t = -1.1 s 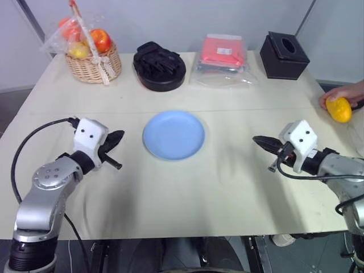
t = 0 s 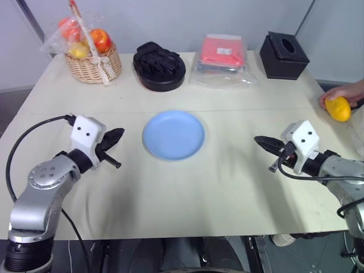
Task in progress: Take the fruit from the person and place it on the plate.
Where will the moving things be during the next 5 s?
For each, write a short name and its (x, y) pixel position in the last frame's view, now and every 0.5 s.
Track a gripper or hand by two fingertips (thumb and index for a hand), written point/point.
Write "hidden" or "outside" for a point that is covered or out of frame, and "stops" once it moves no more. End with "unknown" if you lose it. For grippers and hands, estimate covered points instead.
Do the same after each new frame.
yellow mango: (338, 108) (310, 90) (246, 85) (199, 90) (198, 87) (201, 89) (200, 87) (197, 85) (194, 83) (197, 84) (202, 86)
left gripper: (124, 130)/(122, 129) (123, 125)/(121, 123) (124, 123)/(122, 122) (127, 124)/(124, 122) (127, 123)/(125, 121) (127, 122)/(125, 121) (127, 122)/(126, 120) (130, 120)/(128, 119) (133, 119)/(131, 117) stops
right gripper: (254, 138)/(256, 136) (252, 136)/(254, 135) (251, 132)/(253, 131) (244, 127)/(250, 123) (230, 125)/(244, 112) (221, 126)/(242, 105) (218, 124)/(240, 103) (207, 116)/(228, 96) (196, 108)/(216, 89) (192, 104)/(212, 86) (192, 101)/(213, 85)
person's hand: (329, 99)/(323, 108) (301, 80)/(297, 90) (239, 78)/(233, 82) (194, 86)/(185, 84) (193, 84)/(184, 82) (195, 86)/(186, 84) (195, 84)/(185, 82) (194, 82)/(184, 79) (192, 80)/(183, 76) (195, 81)/(184, 77) (200, 85)/(187, 78)

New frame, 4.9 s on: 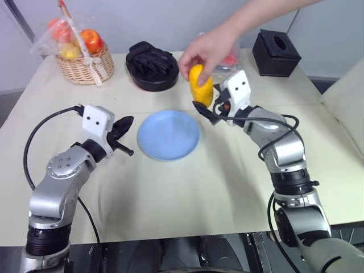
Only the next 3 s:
yellow mango: (201, 86) (204, 84) (204, 84) (182, 126) (173, 131) stops
left gripper: (134, 118)/(131, 116) (134, 118)/(132, 116) (134, 118)/(131, 116) (128, 119)/(126, 118) (124, 130)/(122, 128) (124, 129)/(122, 128) (127, 127)/(125, 126)
right gripper: (192, 102)/(213, 85) (191, 97)/(212, 82) (193, 96)/(210, 83) (176, 136)/(189, 123) (170, 141)/(183, 127) (176, 138)/(193, 120) (204, 129)/(220, 105)
person's hand: (200, 85)/(187, 78) (201, 84)/(189, 78) (201, 52)/(193, 50) (329, 111)/(323, 110) (331, 120)/(321, 115) stops

